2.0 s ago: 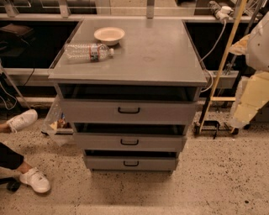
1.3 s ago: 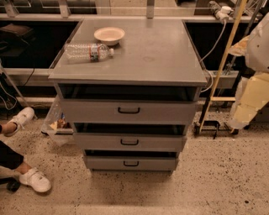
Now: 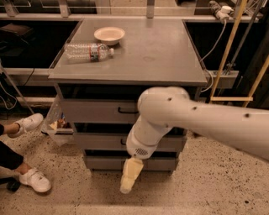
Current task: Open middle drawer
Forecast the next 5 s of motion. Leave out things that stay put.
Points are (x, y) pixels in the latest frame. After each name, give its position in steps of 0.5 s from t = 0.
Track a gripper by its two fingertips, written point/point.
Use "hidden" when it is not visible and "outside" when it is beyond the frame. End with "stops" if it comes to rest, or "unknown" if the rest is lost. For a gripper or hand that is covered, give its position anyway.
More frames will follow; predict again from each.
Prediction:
robot gripper: (137, 128)/(124, 191) (127, 144)/(115, 202) (128, 146)/(119, 202) (130, 142)/(124, 197) (133, 134)/(130, 185) (135, 125)/(136, 174) (138, 129)/(137, 173) (138, 134)/(137, 177) (147, 132)/(144, 173) (155, 126)/(149, 166) (152, 126)/(144, 163)

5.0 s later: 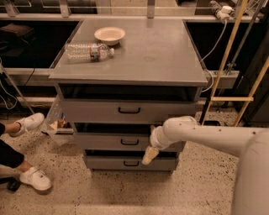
grey drawer with black handle: (130, 137) (130, 137) (130, 137) (130, 137) (130, 138) (130, 139) (130, 140) (130, 142) (129, 144) stops
robot gripper: (152, 126)/(144, 163) (150, 126)/(142, 159) (152, 127)/(142, 159) (152, 130)/(144, 158) (151, 135)/(145, 154) (150, 138)/(146, 151) (150, 139)/(147, 150) (151, 143)/(148, 154) (151, 145)/(148, 157) (151, 146)/(148, 158) (151, 147)/(148, 160)

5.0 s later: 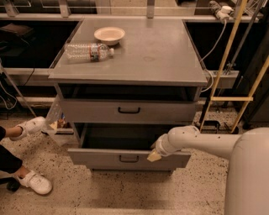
grey drawer with black handle: (129, 146) (129, 147) (129, 148) (129, 149) (129, 151) (129, 152) (129, 153) (129, 153) stops
robot gripper: (151, 147)/(148, 160) (152, 150)/(149, 162) (152, 151)/(149, 163) (154, 155)/(151, 165) (156, 158)/(154, 168) (158, 161)/(155, 171) (158, 163)/(156, 173) (159, 165)/(157, 175) (161, 166)/(158, 176) (161, 168)/(159, 177) (161, 168)/(159, 178)

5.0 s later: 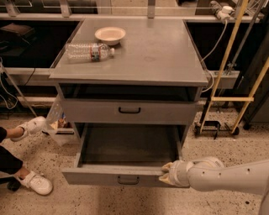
robot gripper: (161, 168)/(159, 178) (163, 168)/(160, 178) (163, 170)/(161, 181) (164, 170)/(162, 179) (180, 185)/(179, 190) (185, 209)/(183, 213) outside outside outside outside (198, 212)/(201, 213)

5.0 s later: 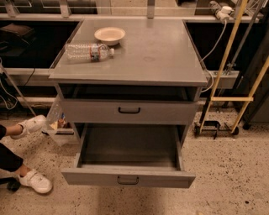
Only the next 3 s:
robot gripper: (198, 212)/(201, 213) (182, 186)/(185, 213) (169, 174)/(173, 213) (167, 166)/(171, 213) (159, 134)/(164, 189) (156, 99)/(161, 154) (171, 73)/(172, 129)

